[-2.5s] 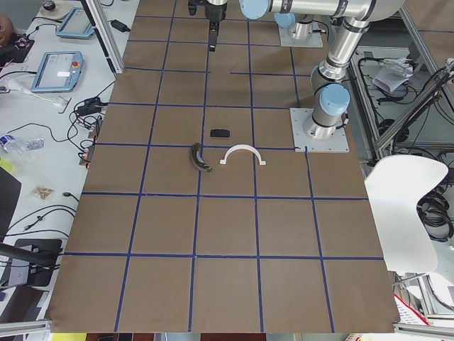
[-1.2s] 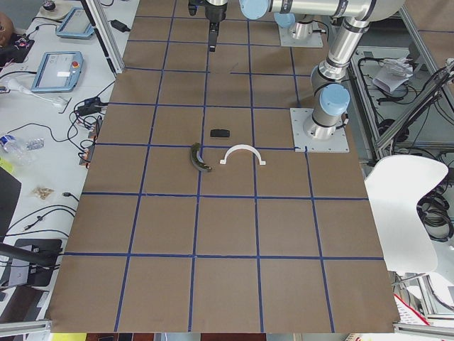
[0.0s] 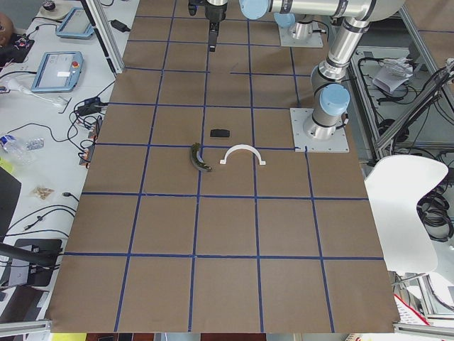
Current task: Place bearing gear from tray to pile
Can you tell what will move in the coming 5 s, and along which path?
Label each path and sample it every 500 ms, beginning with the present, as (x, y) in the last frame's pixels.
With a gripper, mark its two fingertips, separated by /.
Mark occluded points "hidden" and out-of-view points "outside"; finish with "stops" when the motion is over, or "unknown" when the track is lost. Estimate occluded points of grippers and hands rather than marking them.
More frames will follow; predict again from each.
robot's right gripper: outside outside outside outside outside outside outside outside outside (206, 3)/(206, 0) (206, 34)/(207, 31)

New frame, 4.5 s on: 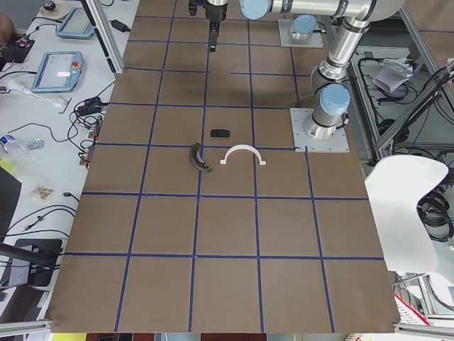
robot's left gripper: (212, 52)/(214, 37) (212, 52)/(214, 37) (212, 53)/(214, 38) (213, 53)/(214, 38) (214, 56)/(215, 41) (216, 66)/(216, 52) (221, 80)/(220, 68) (216, 85)/(216, 73) (212, 83)/(214, 72) (213, 84)/(215, 74) (213, 83)/(214, 79)
robot's right gripper: (206, 4)/(206, 2) (206, 36)/(207, 34) (211, 70)/(213, 67) (213, 76)/(218, 70) (206, 57)/(212, 48) (202, 16)/(204, 8) outside outside outside outside outside

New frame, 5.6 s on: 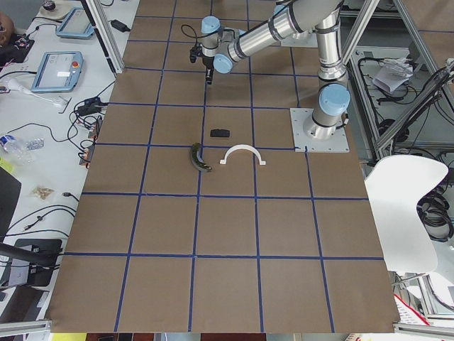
small black bearing gear: (210, 82) (208, 104) (208, 127) (216, 140) (218, 142) stops
robot's left gripper: (210, 85)/(211, 81) (206, 106)/(207, 102) (211, 131)/(211, 127) (218, 141)/(218, 137) (220, 146)/(221, 140) (213, 142)/(216, 127) (208, 107)/(212, 90) (217, 76)/(218, 61) (226, 65)/(226, 51) (226, 57)/(225, 43) (226, 57)/(225, 43)
robot's right gripper: outside outside outside outside outside outside (212, 19)/(213, 16) (217, 49)/(218, 46) (219, 69)/(221, 66) (215, 67)/(219, 62) (208, 33)/(212, 24)

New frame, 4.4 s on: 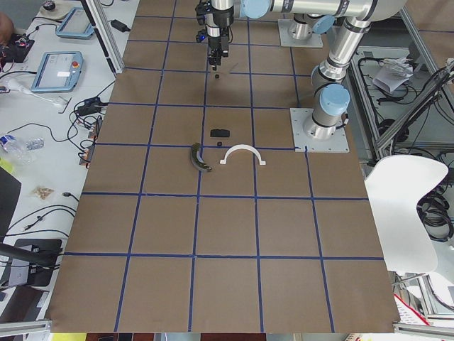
small black bearing gear: (217, 76) (217, 76) (217, 76) (217, 76) (217, 76) (217, 76) (217, 76) (216, 74) (213, 74) (212, 80) (216, 97)
robot's left gripper: (226, 58)/(225, 44) (226, 57)/(225, 43) (220, 59)/(219, 45) (213, 62)/(214, 49) (217, 69)/(217, 57) (218, 78)/(218, 66) (216, 79)/(217, 69) (216, 78)/(216, 74) (211, 74)/(211, 71) (209, 81)/(209, 78) (212, 98)/(213, 95)
robot's right gripper: (217, 70)/(220, 66) (209, 41)/(214, 33) outside outside outside outside outside outside outside stops

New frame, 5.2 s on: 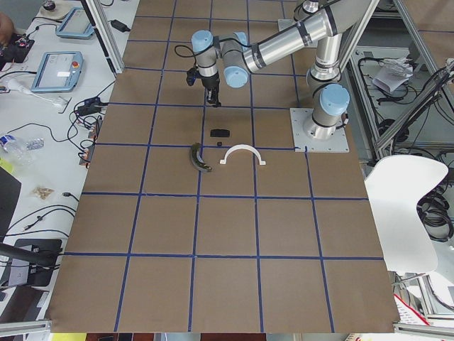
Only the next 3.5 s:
small black bearing gear: (219, 104) (229, 135) (231, 140) stops
robot's left gripper: (218, 110)/(218, 107) (228, 138)/(228, 135) (230, 144)/(230, 141) (228, 145)/(229, 137) (213, 127)/(217, 112) (211, 78)/(214, 64) (221, 54)/(223, 41) (221, 52)/(223, 38)

